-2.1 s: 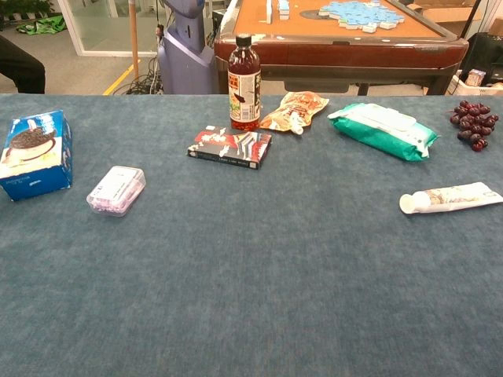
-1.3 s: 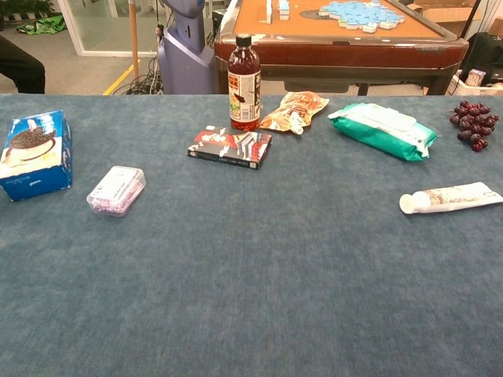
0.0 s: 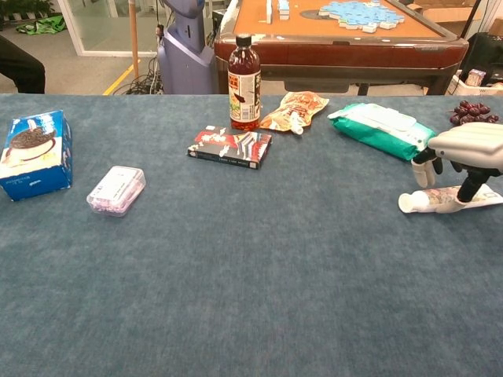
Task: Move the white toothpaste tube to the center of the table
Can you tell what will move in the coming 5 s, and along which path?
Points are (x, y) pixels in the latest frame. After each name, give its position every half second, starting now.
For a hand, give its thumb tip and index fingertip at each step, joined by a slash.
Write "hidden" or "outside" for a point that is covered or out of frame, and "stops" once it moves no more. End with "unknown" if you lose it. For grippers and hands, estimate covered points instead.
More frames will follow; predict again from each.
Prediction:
white toothpaste tube: (450, 198) (448, 197) (440, 198) (410, 191) (365, 167) (316, 159) (283, 170) (276, 171) (272, 175) (270, 177) (269, 177)
left robot hand: outside outside outside outside (0, 157)/(51, 86) (47, 194)/(140, 121) (95, 207)/(192, 145) (109, 225)/(205, 164) (117, 230)/(210, 171) (123, 233)/(215, 174) (124, 236)/(216, 176)
right robot hand: (437, 210)/(424, 186) (431, 207)/(420, 188) (417, 202)/(410, 184) (387, 194)/(378, 176) (343, 175)/(328, 159) (293, 171)/(274, 154) (259, 185)/(241, 167) (251, 185)/(234, 167) (247, 187)/(231, 170) stops

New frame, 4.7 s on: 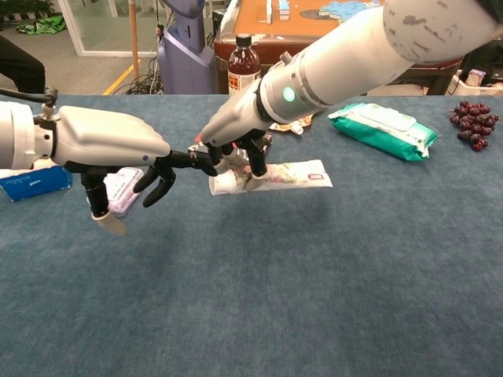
white toothpaste tube: (270, 177) (269, 177) (269, 176) (271, 170) (271, 164) (272, 156) (270, 153) (268, 151) (265, 150) (251, 168) (239, 180)
left robot hand: (125, 233)/(216, 174) (123, 237)/(216, 177) (120, 241)/(214, 179) (117, 245)/(210, 184) (118, 248)/(211, 187) (119, 250)/(212, 188) (120, 250)/(212, 189) (120, 251)/(212, 191) (121, 252)/(213, 193) (120, 254)/(189, 214) (117, 252)/(194, 206)
right robot hand: (246, 188)/(230, 172) (244, 188)/(228, 172) (242, 188)/(226, 172) (241, 187)/(225, 171) (239, 185)/(224, 168) (238, 181)/(226, 163) (237, 181)/(225, 163) (234, 181)/(223, 164) (231, 181)/(221, 164) (226, 178)/(215, 160) (229, 175)/(216, 156)

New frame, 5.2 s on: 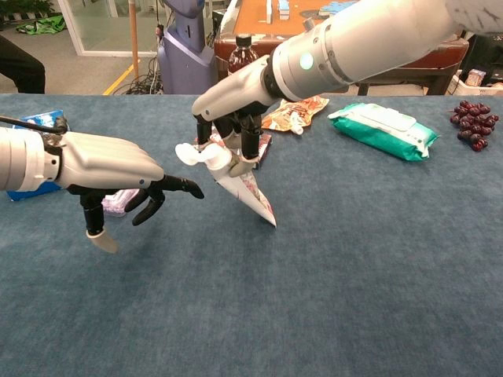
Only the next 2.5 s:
white toothpaste tube: (236, 181) (265, 154) (304, 184) (282, 192) (266, 203) (266, 203)
left robot hand: (116, 251)/(202, 197) (93, 234)/(180, 176) (77, 218)/(160, 159) (55, 187)/(118, 139) (35, 170)/(89, 115) (0, 145)/(35, 75)
right robot hand: (231, 174)/(218, 154) (263, 144)/(247, 123) (299, 177)/(280, 159) (276, 181)/(252, 160) (291, 161)/(238, 122) (384, 117)/(331, 59)

